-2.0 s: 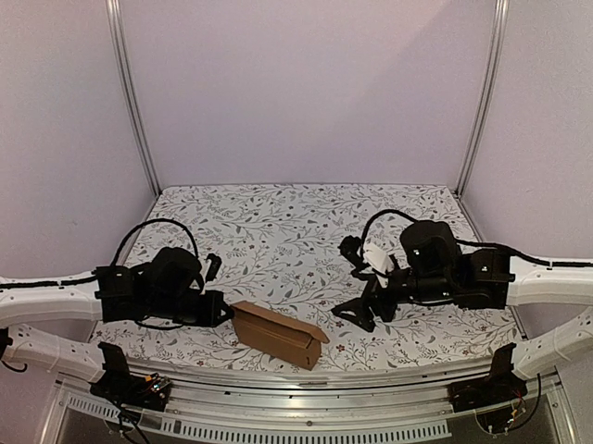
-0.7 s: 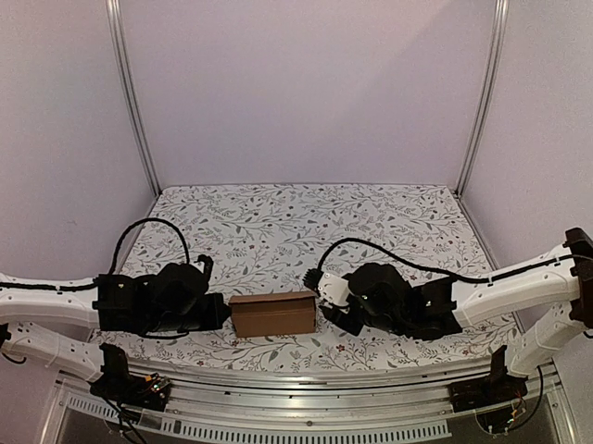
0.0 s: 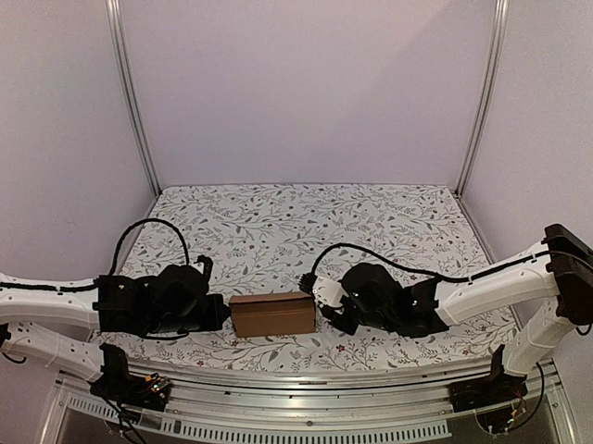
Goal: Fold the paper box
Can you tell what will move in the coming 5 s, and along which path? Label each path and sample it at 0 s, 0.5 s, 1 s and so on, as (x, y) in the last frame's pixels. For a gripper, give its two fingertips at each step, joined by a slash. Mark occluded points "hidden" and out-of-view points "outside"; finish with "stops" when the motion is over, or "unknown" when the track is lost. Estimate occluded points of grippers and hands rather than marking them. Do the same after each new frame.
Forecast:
robot's left gripper: (229, 312)/(229, 312) (222, 314)/(235, 312) (226, 312)/(242, 312) (235, 307)/(239, 307) (238, 305)/(238, 305) (237, 304)/(237, 304) (235, 301)/(241, 302) (234, 301)/(241, 302) (234, 300)/(235, 300) (234, 300)/(234, 300) (229, 299)/(230, 299)
robot's right gripper: (320, 305)/(327, 291) (321, 301)/(323, 296) (322, 299)/(322, 299) (323, 300)/(323, 300) (325, 302)/(325, 302) (320, 299)/(320, 299) (323, 307)/(323, 307) (322, 310)/(322, 310) (322, 313)/(322, 313) (316, 312)/(316, 312) (305, 319)/(305, 319)

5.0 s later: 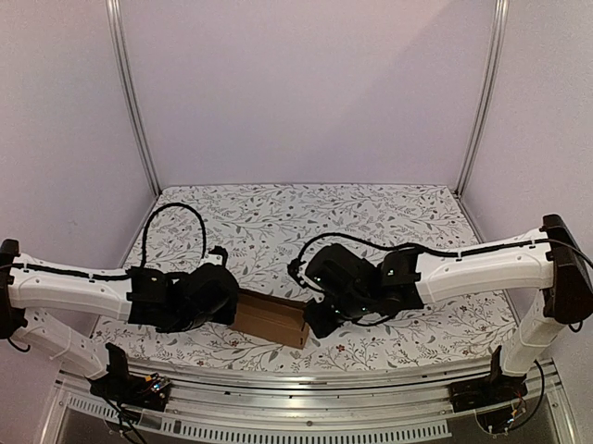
brown cardboard box: (270, 317) (269, 314) (269, 312) (273, 312) (282, 315) (291, 317) (298, 318) stops
robot's left gripper: (229, 299)/(230, 299) (228, 299)/(229, 299) (229, 299)/(230, 299) (231, 299)/(231, 299) (238, 304)/(238, 304) (250, 304)/(251, 304) (257, 304)/(257, 304) stops
robot's right gripper: (305, 319)/(305, 319) (303, 312)/(303, 312) (302, 310)/(302, 310) (301, 307)/(301, 307) (312, 307)/(312, 307) (327, 311)/(327, 311) (339, 315)/(339, 315) (337, 318)/(347, 315) (326, 313)/(349, 307) (348, 303)/(358, 301) (339, 294)/(348, 292)

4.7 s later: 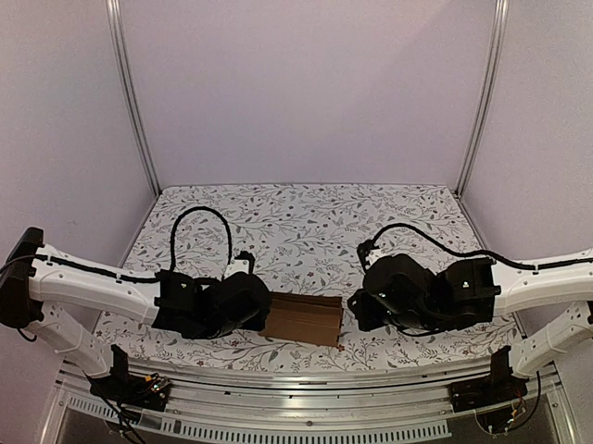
robot's right gripper: (348, 303)/(357, 302) (337, 294)/(345, 292) (340, 306)/(342, 305) (337, 321)/(342, 319) (342, 307)/(349, 305) (335, 301)/(347, 297) (337, 282)/(344, 280) (335, 290)/(335, 290) (331, 305)/(331, 305) (343, 299)/(350, 297) (355, 312)/(365, 309)

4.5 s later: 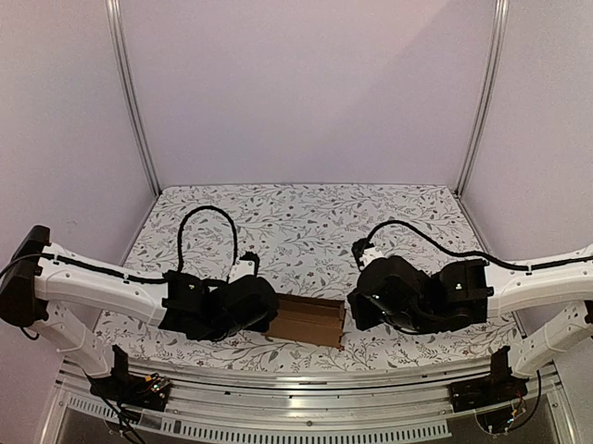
robot's right gripper: (349, 299)/(355, 296) (352, 313)/(362, 310) (344, 316)/(355, 313) (342, 315)/(353, 312) (343, 316)/(348, 314) (347, 315)/(349, 314) (344, 294)/(352, 292) (344, 274)/(350, 273) (339, 301)/(339, 301) (339, 300)/(358, 295) (332, 312)/(355, 304)

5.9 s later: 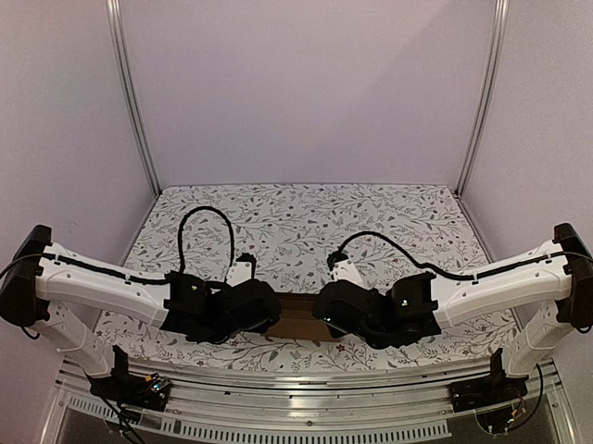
brown cardboard box: (301, 316) (301, 314) (301, 316) (301, 316) (302, 317) (303, 319) (303, 321) (299, 320) (293, 316) (288, 314) (282, 315)
robot's left gripper: (257, 306)/(257, 306) (256, 306)/(256, 306) (256, 306)/(256, 306) (256, 306)/(257, 306) (257, 306)/(257, 306) (258, 307)/(259, 307) (252, 307)/(263, 308) (234, 304)/(258, 309) (252, 284)/(253, 284) (270, 286)/(270, 286) (273, 299)/(273, 299)
robot's right gripper: (332, 302)/(343, 299) (338, 301)/(339, 301) (342, 302)/(342, 302) (342, 303)/(342, 303) (345, 306)/(345, 306) (345, 312)/(345, 312) (346, 315)/(346, 315) (344, 312)/(345, 312) (337, 311)/(337, 311) (331, 306)/(331, 306) (324, 305)/(337, 300)

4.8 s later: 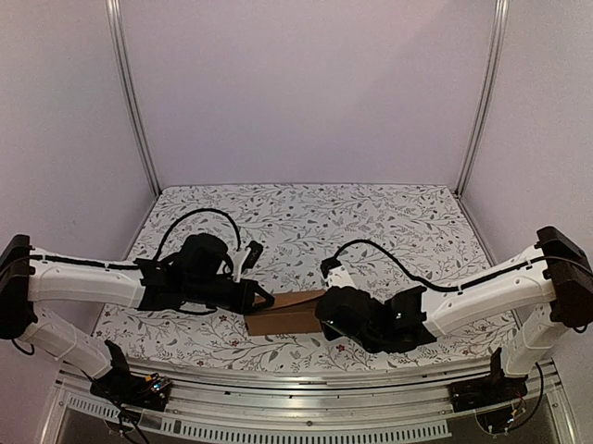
brown cardboard box: (286, 314) (273, 319) (274, 324) (274, 328) stops
robot's left gripper: (272, 301)/(272, 301) (271, 298)/(272, 298) (269, 299)/(269, 299) (264, 304)/(264, 304) (259, 301)/(260, 301) (258, 285)/(258, 285) (250, 323)/(250, 323) (251, 322)/(251, 322) (250, 322)/(251, 322) (249, 320)/(250, 320) (239, 280)/(241, 280)
robot's right gripper: (328, 303)/(329, 303) (314, 312)/(348, 297) (318, 287)/(341, 274) (302, 280)/(302, 280) (305, 303)/(305, 303) (305, 302)/(305, 302) (306, 303)/(306, 303) (312, 295)/(313, 295) (310, 309)/(310, 309) (313, 305)/(313, 305) (315, 304)/(315, 304)

